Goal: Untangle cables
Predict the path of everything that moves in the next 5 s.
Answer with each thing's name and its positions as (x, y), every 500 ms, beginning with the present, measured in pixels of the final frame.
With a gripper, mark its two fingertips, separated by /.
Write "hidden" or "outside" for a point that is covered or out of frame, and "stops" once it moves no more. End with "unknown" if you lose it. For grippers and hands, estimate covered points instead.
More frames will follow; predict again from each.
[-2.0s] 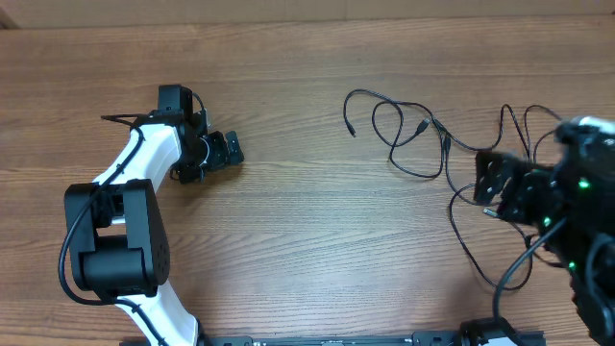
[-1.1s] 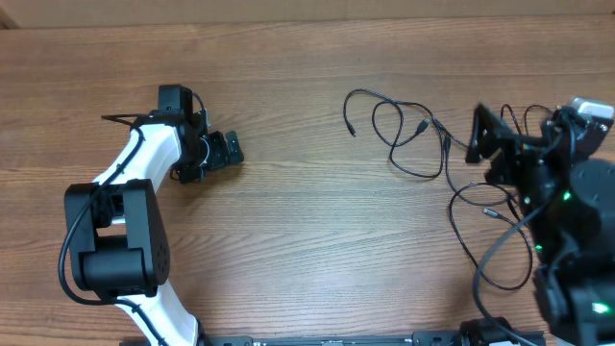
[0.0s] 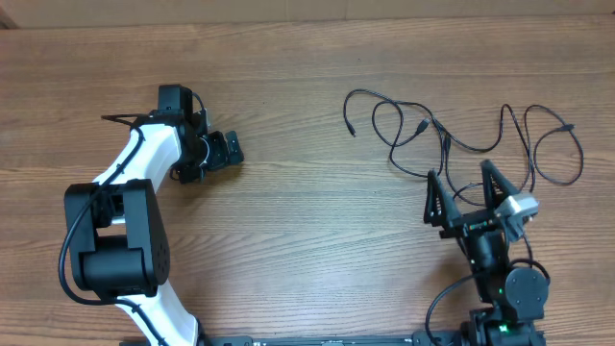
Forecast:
robot's left gripper: (204, 174)/(241, 159) (204, 174)/(241, 159) (204, 174)/(241, 159) (204, 174)/(241, 159) (204, 174)/(241, 159) (204, 174)/(241, 159) (204, 174)/(241, 159) (205, 173)/(242, 159) (205, 167)/(246, 155) (194, 161)/(238, 150) (195, 177)/(239, 167)
robot's right gripper: (433, 174)/(482, 162) (430, 188)/(478, 177) (425, 199)/(470, 191) stops

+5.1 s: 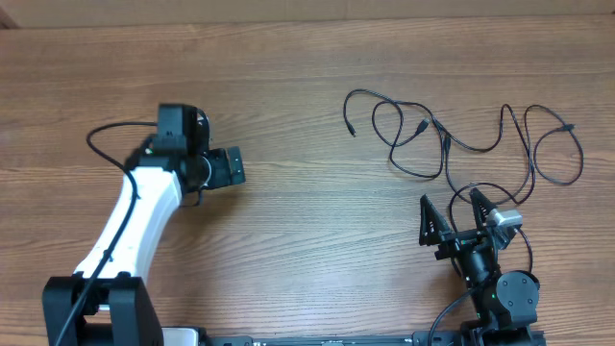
robot's left gripper: (199, 178)/(242, 168) (229, 179)/(269, 174) (223, 190)/(265, 197) (222, 211)/(263, 222) (221, 216)/(262, 227) (209, 218)/(253, 227) (183, 203)/(233, 207) stops

